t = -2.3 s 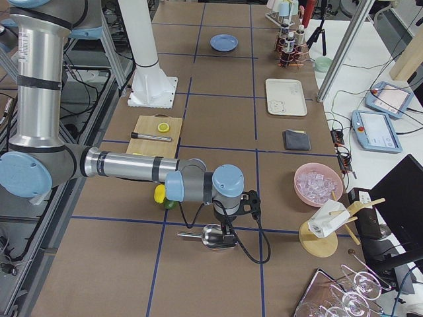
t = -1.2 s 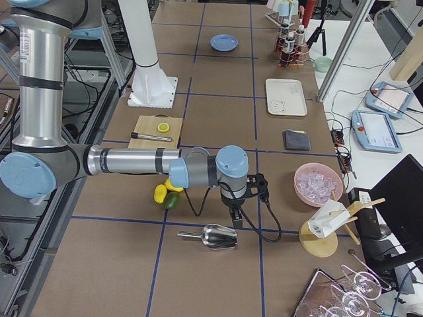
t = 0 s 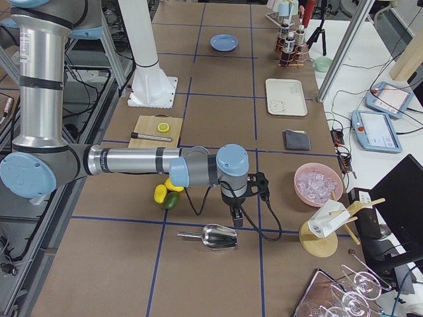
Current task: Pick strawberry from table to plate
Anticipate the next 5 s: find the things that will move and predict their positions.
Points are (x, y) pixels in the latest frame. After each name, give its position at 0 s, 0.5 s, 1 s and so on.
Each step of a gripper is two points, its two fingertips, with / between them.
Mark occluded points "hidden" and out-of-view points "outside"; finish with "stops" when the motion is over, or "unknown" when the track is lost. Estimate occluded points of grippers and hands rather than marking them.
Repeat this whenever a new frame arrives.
blue plate: (224, 43) (224, 43) (224, 43) (224, 43) (224, 43) (226, 44) (233, 48) (237, 57) (233, 79) (226, 89) (223, 92)
robot's left gripper: outside/(252, 0) (247, 10)/(241, 14) (236, 23)/(232, 26) (228, 34)/(227, 36) (226, 37)/(225, 40) (226, 39)/(226, 40) (229, 40)/(229, 40) (241, 48)/(241, 48) (237, 69)/(237, 70) (226, 81)/(226, 81) (225, 84)/(225, 84)
robot's right gripper: (233, 200)/(237, 223) (233, 200)/(237, 223) (233, 200)/(237, 223) (233, 199)/(238, 222) (235, 198)/(240, 221) (236, 198)/(241, 221) (238, 197)/(243, 220) (238, 197)/(243, 220) (240, 196)/(244, 219) stops

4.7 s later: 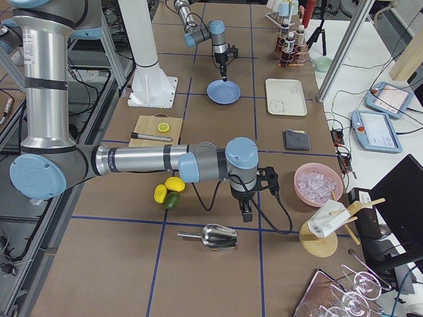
robot's left gripper: (226, 82)/(226, 83) (225, 84)/(225, 84) (225, 82)/(225, 84) (244, 54)/(240, 61) (260, 12)/(256, 19) outside/(246, 2) outside/(237, 4) stops
robot's right gripper: (242, 195)/(246, 218) (242, 195)/(246, 218) (243, 195)/(248, 217) (247, 181)/(254, 202) (250, 165)/(260, 184) (247, 149)/(257, 166) (244, 143)/(253, 160) (243, 141)/(250, 158) (237, 139)/(243, 156) (228, 148)/(232, 164) (225, 161)/(230, 176)

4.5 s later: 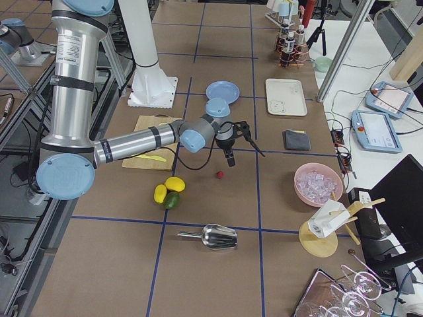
red strawberry: (220, 174) (220, 174) (220, 174) (220, 174) (220, 174) (220, 173) (230, 150) (232, 127) (233, 104) (229, 92) (226, 93)
robot's right gripper: (228, 149)/(232, 165) (225, 161)/(230, 176) (222, 164)/(227, 179) (221, 166)/(225, 180) (220, 168)/(224, 180) (221, 172)/(223, 178) (228, 152)/(229, 157) (237, 115)/(238, 120) (236, 94)/(236, 98) (230, 91)/(230, 94) (226, 93)/(226, 97)

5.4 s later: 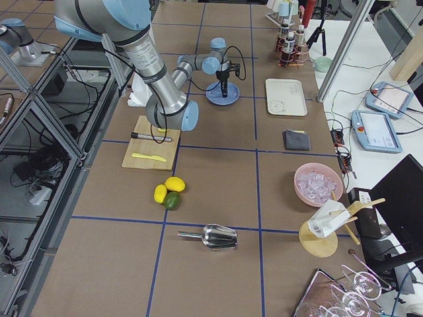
robot's right gripper: (226, 94)/(226, 97) (226, 89)/(226, 96) (236, 85)/(237, 96) (260, 114)/(266, 126) (250, 176)/(260, 194) (221, 217)/(226, 240) (218, 219)/(222, 243) stops

